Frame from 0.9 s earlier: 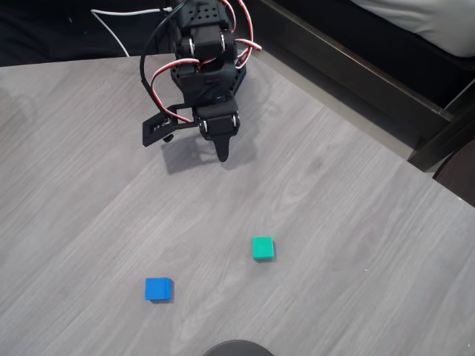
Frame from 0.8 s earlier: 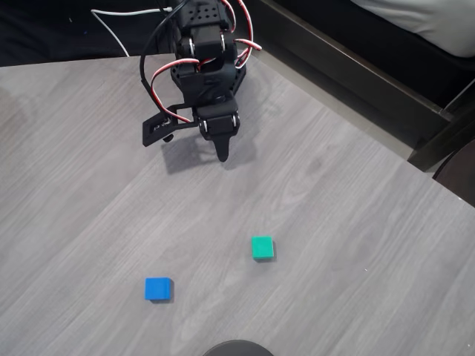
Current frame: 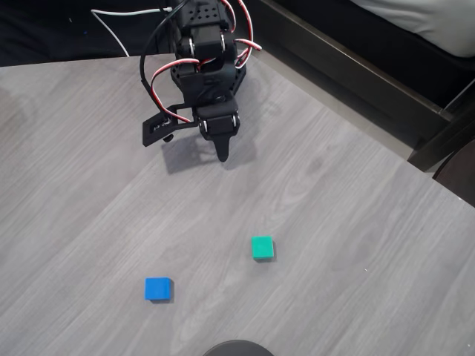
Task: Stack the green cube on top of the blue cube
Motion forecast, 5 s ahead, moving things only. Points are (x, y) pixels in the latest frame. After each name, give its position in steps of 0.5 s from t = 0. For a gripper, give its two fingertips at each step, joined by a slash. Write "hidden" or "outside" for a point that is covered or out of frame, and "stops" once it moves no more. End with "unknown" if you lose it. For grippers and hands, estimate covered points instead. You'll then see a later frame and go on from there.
gripper: (221, 159)/(221, 159) (221, 159)/(221, 159) (221, 159)/(221, 159) (228, 162)/(228, 162) (262, 199)/(264, 207) (262, 217)/(264, 238) (259, 229)/(261, 250) (261, 228)/(267, 263) (263, 231)/(270, 266) (258, 238)/(261, 260) (254, 238)/(255, 250)

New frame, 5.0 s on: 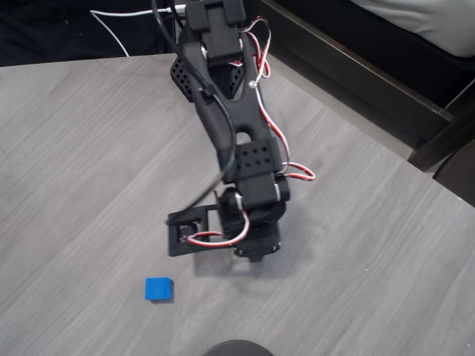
green cube: (258, 245) (197, 252) (163, 267) (153, 280) (151, 286) stops
gripper: (253, 239)/(254, 251) (189, 244)/(188, 257) (160, 258)/(158, 272) (154, 273)/(153, 286) (150, 276)/(148, 290) (150, 278)/(148, 292) (145, 275)/(140, 315) (191, 226)/(194, 268) (241, 148)/(252, 172) (227, 165)/(227, 165) (229, 160)/(229, 160)

